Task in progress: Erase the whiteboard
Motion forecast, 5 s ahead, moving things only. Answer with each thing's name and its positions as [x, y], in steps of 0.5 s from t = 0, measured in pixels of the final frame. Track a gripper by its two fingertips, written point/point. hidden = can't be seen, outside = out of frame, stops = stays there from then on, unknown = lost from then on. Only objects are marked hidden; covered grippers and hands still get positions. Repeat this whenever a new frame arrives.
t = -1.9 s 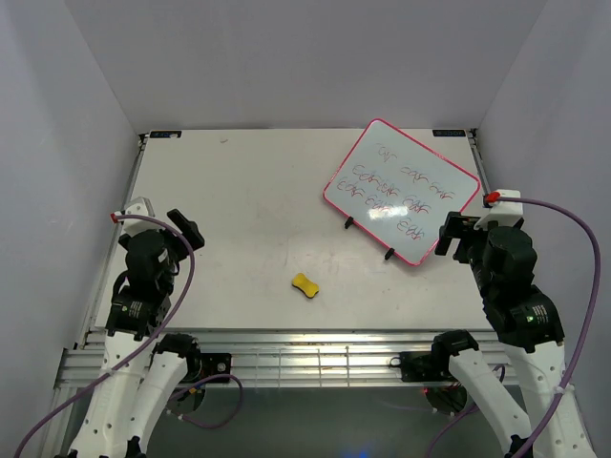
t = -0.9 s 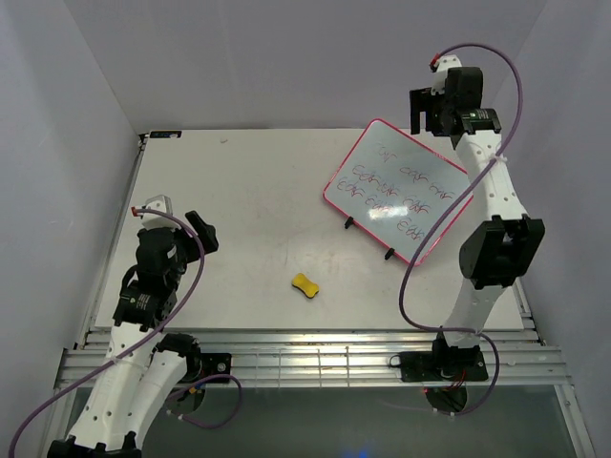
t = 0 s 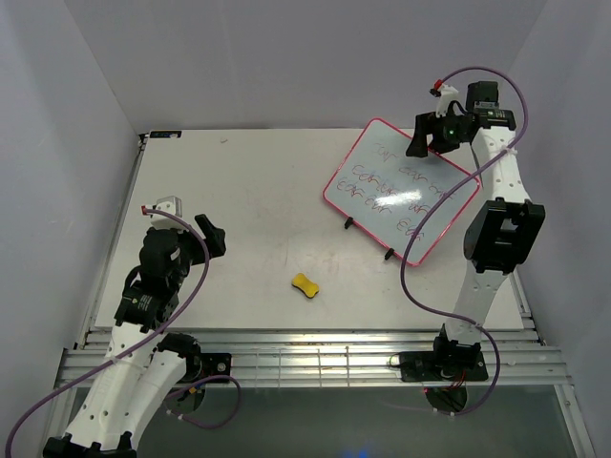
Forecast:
red-framed whiteboard: [400, 191] [396, 193] [396, 195] [398, 197] [396, 197] [393, 197] [390, 196] [382, 199] [369, 213] [371, 232] [377, 243]
robot's left gripper: [191, 237]/[222, 230] [192, 237]/[223, 230] [192, 237]/[223, 230] [192, 236]/[223, 230] [192, 236]/[223, 230] [193, 236]/[224, 230] [192, 236]/[223, 230] [190, 236]/[221, 229] [185, 236]/[216, 227] [235, 266]/[260, 252] [279, 290]/[307, 276]
robot's right gripper: [407, 154]/[427, 149] [412, 156]/[424, 153] [415, 164]/[428, 160] [410, 173]/[422, 171] [410, 172]/[417, 171] [407, 169]/[409, 169] [400, 170]/[400, 170] [398, 159]/[398, 158] [371, 169]/[372, 169] [378, 218]/[378, 218] [387, 225]/[388, 224]

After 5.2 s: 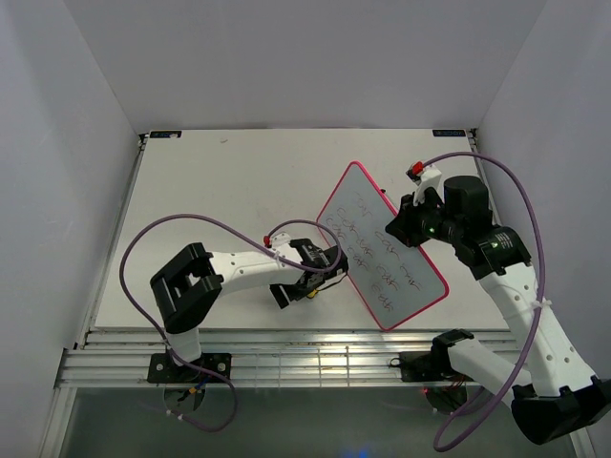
red-framed whiteboard: [379, 245] [377, 249] [375, 252] [375, 253] [375, 254] [372, 257] [370, 260] [362, 260] [351, 254] [347, 260] [345, 260]
yellow eraser: [305, 285] [305, 285] [312, 283] [312, 283] [311, 283] hidden hidden [302, 238] [321, 210] [328, 210] [322, 210]
robot's left gripper: [282, 299]/[306, 285] [285, 298]/[309, 283] [295, 293]/[317, 277] [302, 285]/[324, 268] [303, 286]/[317, 274] [305, 284]/[314, 276] [289, 273]/[300, 267] [288, 230]/[299, 230] [317, 204]/[327, 205] [338, 214]/[348, 215] [307, 201]/[317, 200]
robot's right gripper: [387, 227]/[388, 226] [384, 230]/[385, 230] [383, 233]/[383, 232] [382, 233]/[383, 233] [383, 234]/[383, 234] [383, 235]/[384, 234] [378, 239]/[379, 239] [371, 239]/[371, 238] [361, 232]/[362, 232] [360, 236]/[360, 236] [358, 237]/[359, 237]

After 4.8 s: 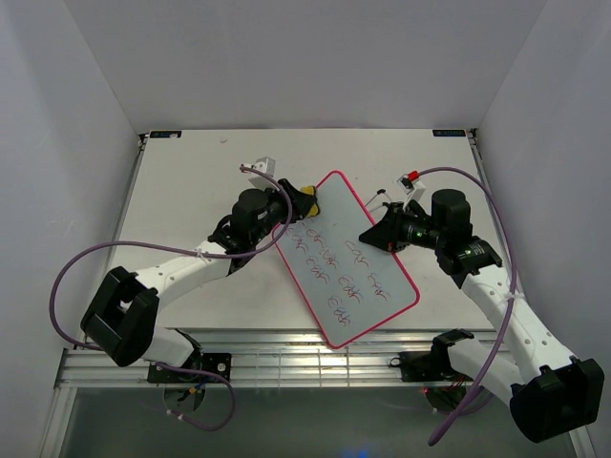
red-framed whiteboard: [345, 260] [346, 260] [341, 251] [341, 249] [338, 252] [334, 251] [332, 254] [331, 260] stops
yellow eraser: [309, 201] [347, 226] [324, 238] [338, 224] [335, 228] [349, 257] [312, 228] [333, 247] [346, 259] stops
robot's left gripper: [306, 199]/[316, 198] [345, 222]/[355, 224] [318, 234]/[328, 234] [323, 213]/[333, 213] [322, 222]/[332, 222] [346, 253]/[355, 256] [307, 225]/[317, 224] [333, 246]/[343, 246] [343, 259]/[352, 257] [335, 262]/[345, 260] [330, 256]/[340, 254]

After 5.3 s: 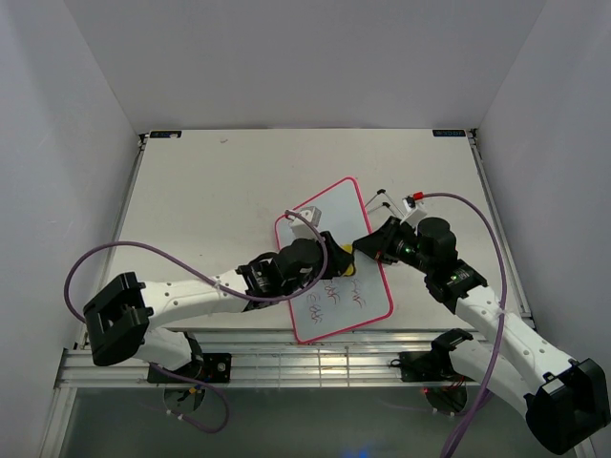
red-framed whiteboard: [334, 260] [328, 252] [328, 239] [331, 245] [332, 246] [332, 247] [332, 250] [334, 255] [335, 261] [336, 269] [337, 271]
yellow eraser: [347, 260] [371, 308] [336, 285] [350, 272] [340, 266] [353, 278] [339, 271] [299, 237] [310, 223] [304, 231] [301, 246]
robot's left gripper: [344, 260]/[354, 259] [367, 303]/[377, 306] [330, 279]/[340, 281] [352, 268]/[363, 271] [333, 261]/[343, 263] [363, 283]/[374, 287] [325, 255]/[335, 256] [288, 230]/[299, 228] [321, 230]/[331, 229] [283, 232]/[291, 228] [302, 244]/[311, 240]
robot's right gripper: [353, 241]/[354, 241] [348, 232]/[348, 232] [350, 224]/[350, 224] [353, 230]/[353, 230] [353, 229]/[353, 230] [354, 230]/[355, 230] [354, 230]/[355, 230] [356, 239]/[357, 239] [355, 244]/[355, 244] stops

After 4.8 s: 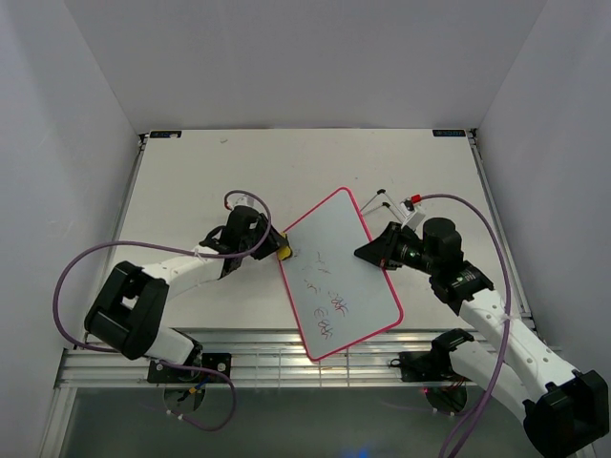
red-framed whiteboard: [339, 274] [334, 264] [336, 264] [332, 258] [333, 261] [334, 257] stops
yellow eraser: [283, 246] [336, 244] [281, 257] [323, 248] [281, 260] [314, 258] [333, 265] [296, 272] [349, 277] [294, 281] [351, 288]
robot's left gripper: [280, 247]/[288, 242] [332, 242]/[341, 240] [275, 257]/[283, 252] [338, 247]/[347, 246] [273, 257]/[281, 252] [320, 256]/[330, 255] [322, 260]/[331, 258] [286, 270]/[296, 268] [347, 272]/[356, 272] [286, 281]/[296, 278] [356, 285]/[366, 287]
robot's right gripper: [355, 250]/[355, 250] [352, 243]/[353, 243] [353, 244]/[354, 244] [351, 239]/[351, 239] stops

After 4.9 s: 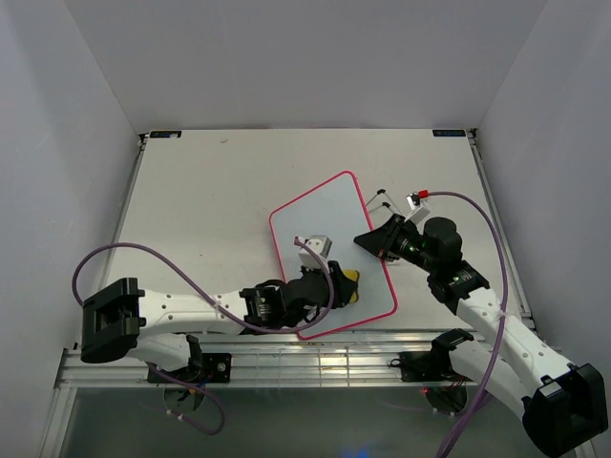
yellow eraser: [350, 286] [347, 295] [315, 293] [335, 306] [326, 311] [311, 307] [296, 308] [313, 316] [328, 325] [321, 331] [291, 331]
robot's left gripper: [345, 282]/[356, 284] [333, 292]/[342, 291] [292, 291]/[301, 289] [333, 304]/[343, 304] [320, 312]/[328, 308] [306, 307]/[314, 303] [291, 308]/[300, 305] [325, 302]/[334, 302] [323, 324]/[332, 323] [315, 330]/[324, 326] [284, 328]/[293, 323]

